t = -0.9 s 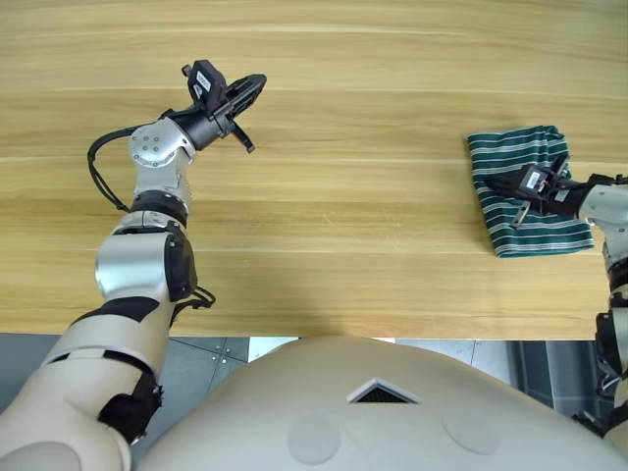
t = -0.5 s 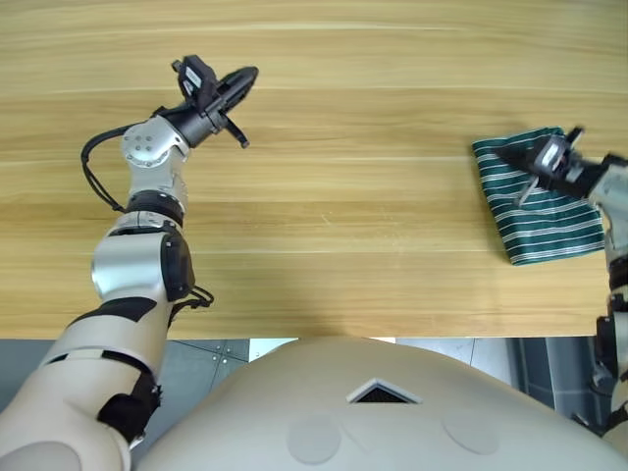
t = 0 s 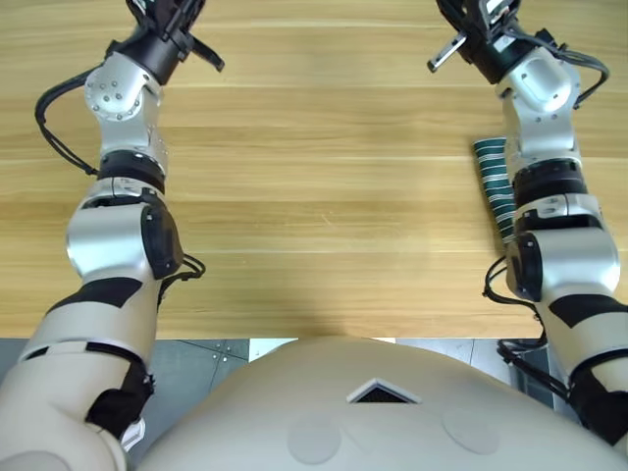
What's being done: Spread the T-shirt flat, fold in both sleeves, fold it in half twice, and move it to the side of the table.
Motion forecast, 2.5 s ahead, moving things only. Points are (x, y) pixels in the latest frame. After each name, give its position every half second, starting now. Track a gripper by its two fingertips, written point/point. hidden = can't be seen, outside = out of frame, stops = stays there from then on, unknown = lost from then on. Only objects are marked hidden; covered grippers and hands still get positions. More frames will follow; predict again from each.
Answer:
left gripper: outside (201, 38)/(205, 39) (175, 51)/(179, 52) (148, 57)/(152, 57) (129, 50)/(132, 50) (116, 45)/(119, 45)
right gripper: outside (406, 38)/(410, 36) (391, 54)/(395, 51) (401, 45)/(405, 43) (433, 25)/(436, 24) (448, 24)/(452, 22)

